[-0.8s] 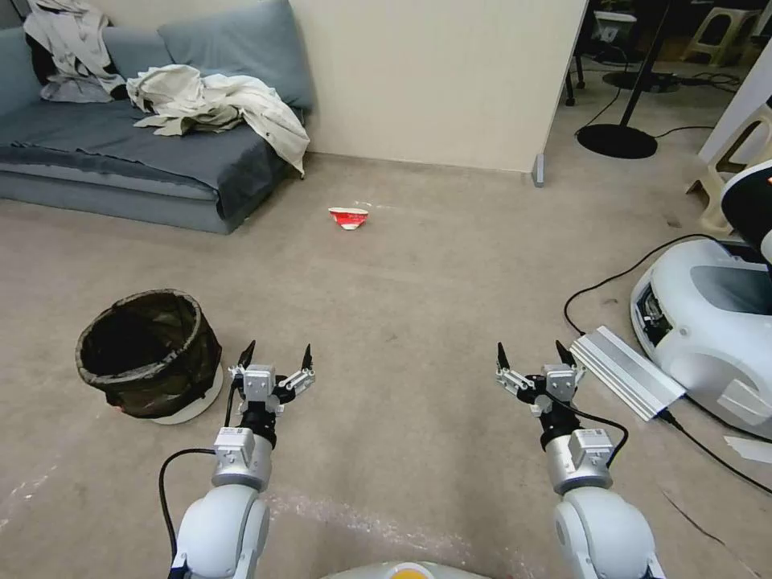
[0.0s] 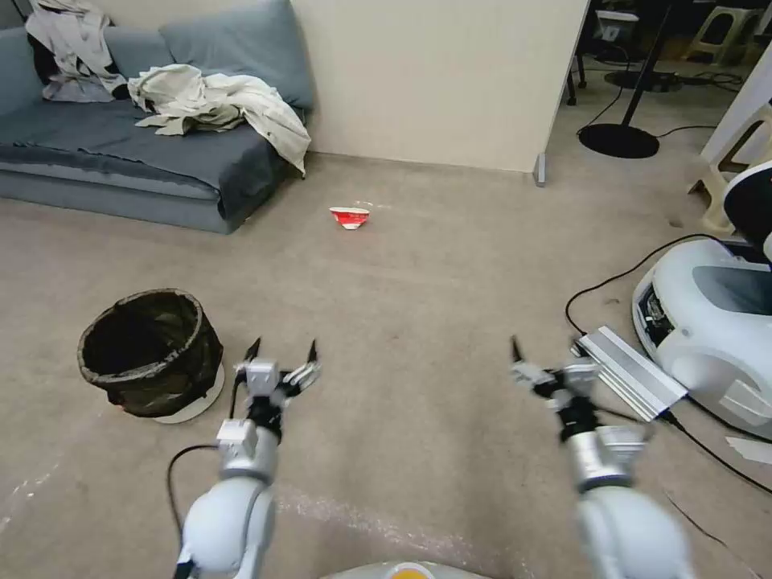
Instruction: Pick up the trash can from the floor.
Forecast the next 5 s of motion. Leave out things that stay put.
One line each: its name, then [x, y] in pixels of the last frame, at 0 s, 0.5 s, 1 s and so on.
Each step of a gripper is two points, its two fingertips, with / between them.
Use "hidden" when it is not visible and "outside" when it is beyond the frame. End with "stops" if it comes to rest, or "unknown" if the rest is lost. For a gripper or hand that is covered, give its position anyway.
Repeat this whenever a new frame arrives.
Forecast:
trash can with black liner: [151, 356] [151, 356] [151, 356] [189, 338] [258, 314] [313, 303] [357, 294] [356, 301] [353, 336] [350, 363] [350, 363]
robot's left gripper: [264, 337]/[319, 337] [249, 322]/[307, 321] [246, 328]/[303, 327] [242, 332]/[300, 329] [238, 333]/[297, 329] [239, 334]/[297, 330] [235, 335]/[292, 330] [231, 335]/[290, 331] [230, 336]/[289, 331] [230, 333]/[289, 328] [253, 347]/[300, 331]
robot's right gripper: [575, 331]/[515, 332] [602, 313]/[539, 313] [604, 313]/[542, 313] [600, 312]/[538, 313] [594, 312]/[532, 314] [592, 311]/[531, 314] [588, 310]/[528, 314] [582, 312]/[523, 318] [581, 314]/[522, 320] [579, 311]/[520, 318] [570, 303]/[512, 312]

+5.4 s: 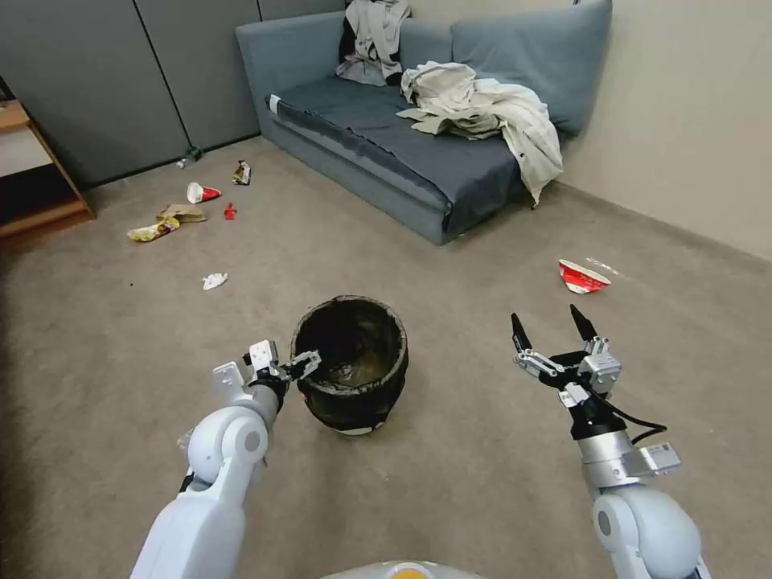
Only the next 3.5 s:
trash can with black liner: [350, 363] [350, 358] [350, 354] [347, 350] [341, 346] [337, 344] stops
robot's left gripper: [278, 361]/[318, 345] [294, 363]/[316, 353] [307, 357]/[308, 357] [295, 342]/[296, 342] [285, 340]/[286, 340] stops

